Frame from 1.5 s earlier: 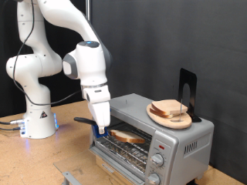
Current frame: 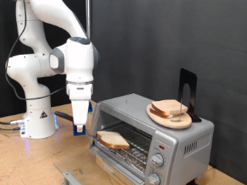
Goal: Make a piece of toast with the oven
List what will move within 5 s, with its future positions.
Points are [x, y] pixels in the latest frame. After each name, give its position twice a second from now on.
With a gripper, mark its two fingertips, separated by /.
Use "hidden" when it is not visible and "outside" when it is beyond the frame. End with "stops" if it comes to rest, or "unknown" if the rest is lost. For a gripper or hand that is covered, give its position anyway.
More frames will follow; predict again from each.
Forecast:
slice of bread: [113, 140] [121, 138] [128, 136] [134, 135] stops
black-handled fork with blue grip block: [81, 128] [87, 127] [92, 125] [94, 123] [80, 119] [75, 116] [82, 101] [90, 88] [108, 82] [121, 83] [125, 94]
gripper: [80, 131]/[80, 125] [84, 129]/[84, 123] [94, 127]/[94, 121] [92, 126]/[93, 121] [77, 122]/[79, 116] [73, 120]/[76, 114] [77, 102]/[80, 95] [79, 94]/[82, 87] [103, 84]/[103, 77] [119, 84]/[119, 79] [122, 95]/[123, 90]

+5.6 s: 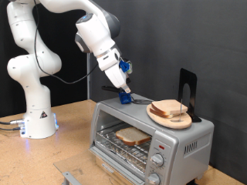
gripper: [129, 91]/[129, 83] [125, 89]/[126, 81] [105, 91]/[108, 82] [81, 89]/[87, 78] [77, 91]/[86, 77] [67, 102]/[79, 86] [47, 107]/[60, 88] [31, 117]/[47, 98] [32, 126]/[49, 107] [34, 150]/[52, 131] [46, 167]/[63, 148]

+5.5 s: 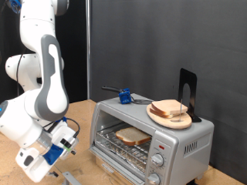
glass oven door with gray handle: [95, 173] [97, 167] [102, 156] [110, 145] [115, 142] [120, 139] stops
gripper: [57, 174]/[73, 155] [67, 155]/[76, 134] [73, 137]/[81, 116] [86, 128]/[92, 107] [90, 125]/[97, 106] [77, 123]/[85, 103] [76, 117]/[83, 96] [80, 123]/[88, 99] [88, 123]/[95, 98] [105, 138]/[114, 112] [111, 136]/[118, 109]

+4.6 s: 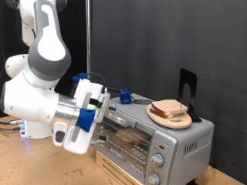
gripper: [105, 138]/[114, 112] [113, 140]/[121, 113] [123, 160]/[132, 132] [130, 165]/[136, 135] outside/[135, 159] outside/[132, 165] outside/[133, 174] outside/[143, 174] outside/[151, 172] outside/[155, 172] outside/[157, 175]

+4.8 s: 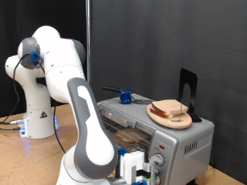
gripper: outside/[156, 175] outside/[158, 177] [158, 183]/[158, 181] [159, 183]/[158, 180] [161, 182]/[160, 178] outside/[156, 183] outside/[152, 180] outside/[156, 172] outside/[157, 171] outside/[157, 178] [156, 183]/[156, 181]

